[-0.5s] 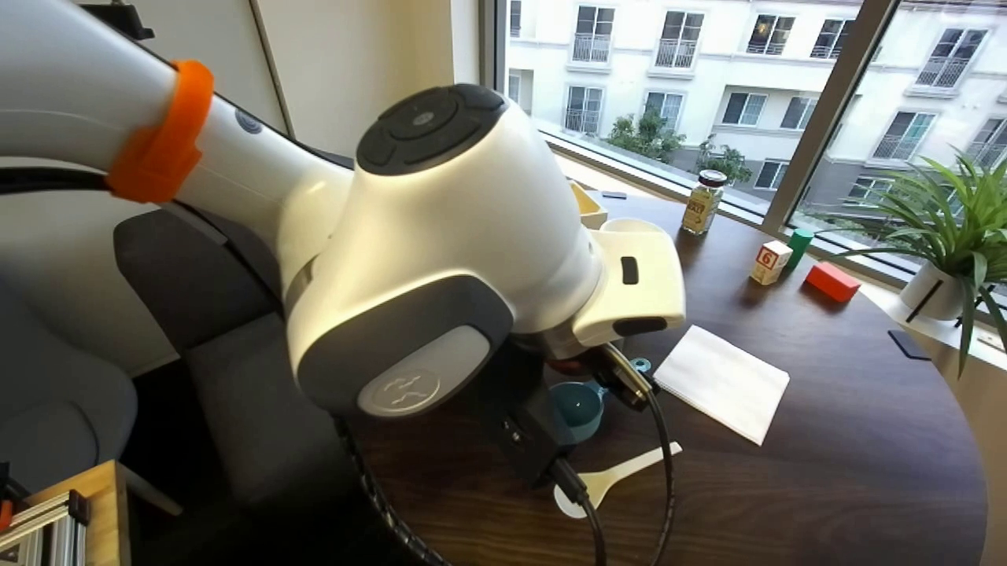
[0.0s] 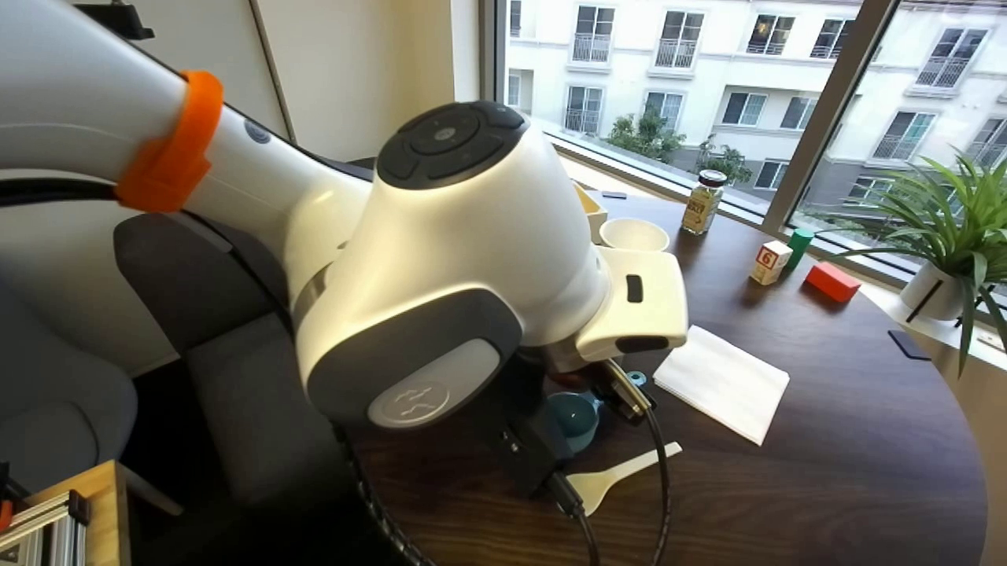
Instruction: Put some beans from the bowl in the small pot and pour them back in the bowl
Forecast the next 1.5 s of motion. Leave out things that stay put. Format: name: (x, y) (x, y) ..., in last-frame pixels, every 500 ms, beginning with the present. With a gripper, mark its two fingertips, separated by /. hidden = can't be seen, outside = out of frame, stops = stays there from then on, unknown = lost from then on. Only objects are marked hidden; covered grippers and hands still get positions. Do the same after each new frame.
gripper: (618, 405)/(602, 390) (642, 405)/(597, 365) (657, 397)/(594, 344) (654, 384)/(589, 331)

